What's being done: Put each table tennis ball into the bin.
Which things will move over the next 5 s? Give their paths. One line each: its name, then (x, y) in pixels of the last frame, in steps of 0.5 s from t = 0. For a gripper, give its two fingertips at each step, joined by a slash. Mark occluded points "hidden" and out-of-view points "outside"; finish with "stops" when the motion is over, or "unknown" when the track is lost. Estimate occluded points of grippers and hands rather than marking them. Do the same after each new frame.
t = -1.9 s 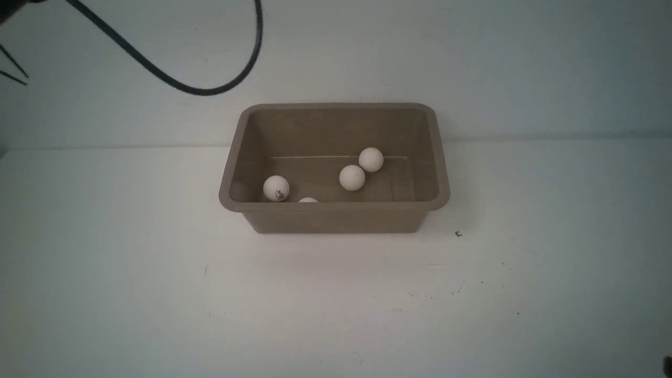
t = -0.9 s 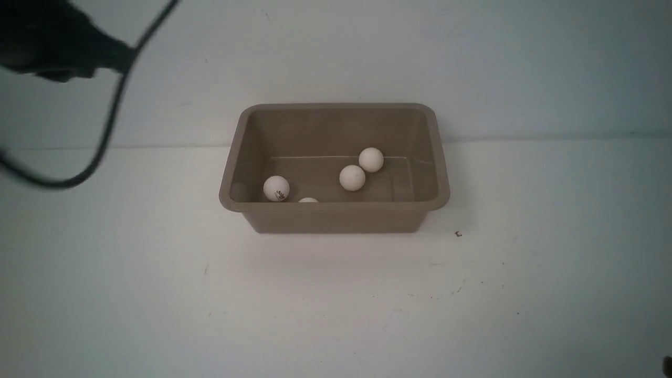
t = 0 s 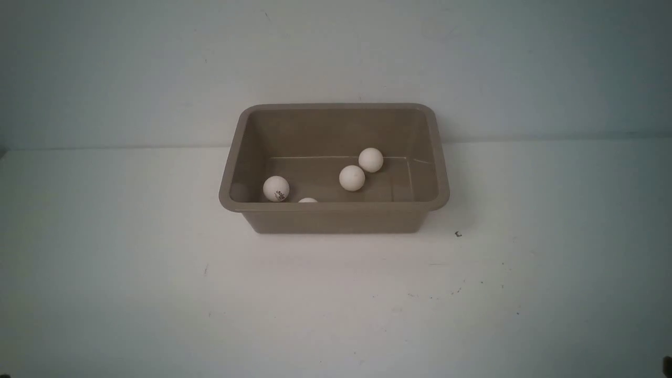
robot's right gripper: outside/(664, 374) outside/(664, 374) outside/(664, 374) outside/(664, 374) outside outside stops

